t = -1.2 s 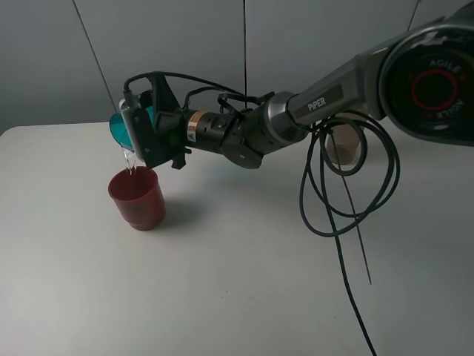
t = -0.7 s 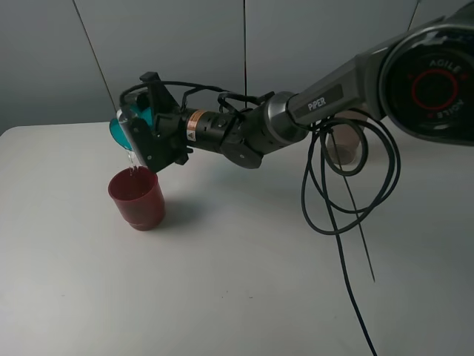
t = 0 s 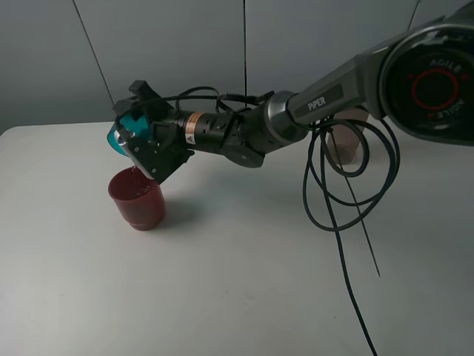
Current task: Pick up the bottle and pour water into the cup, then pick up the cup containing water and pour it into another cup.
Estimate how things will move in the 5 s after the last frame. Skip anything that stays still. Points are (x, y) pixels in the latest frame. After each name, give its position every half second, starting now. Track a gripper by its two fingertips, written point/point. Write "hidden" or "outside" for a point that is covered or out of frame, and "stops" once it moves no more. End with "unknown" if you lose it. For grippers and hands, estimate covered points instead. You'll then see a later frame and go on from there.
teal translucent cup: (131, 133) (132, 135) (153, 112) (176, 90) (214, 108) (223, 127) (223, 131) (224, 135) (224, 138) stops
black robot gripper: (139, 151)/(116, 109) (140, 151)/(113, 113) (147, 132)/(145, 98) (157, 113)/(179, 82) (191, 118)/(216, 102) (200, 134)/(224, 120) (202, 137)/(225, 124) (203, 140)/(226, 127) (204, 143)/(226, 130) (202, 151)/(233, 128) (215, 151)/(245, 125)

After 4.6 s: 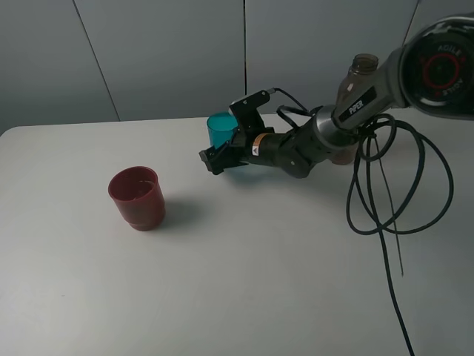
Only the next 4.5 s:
black robot gripper: (201, 154)/(235, 128) (220, 149)/(249, 123) (246, 107)/(262, 91) (340, 107)/(357, 90) outside outside outside outside outside outside

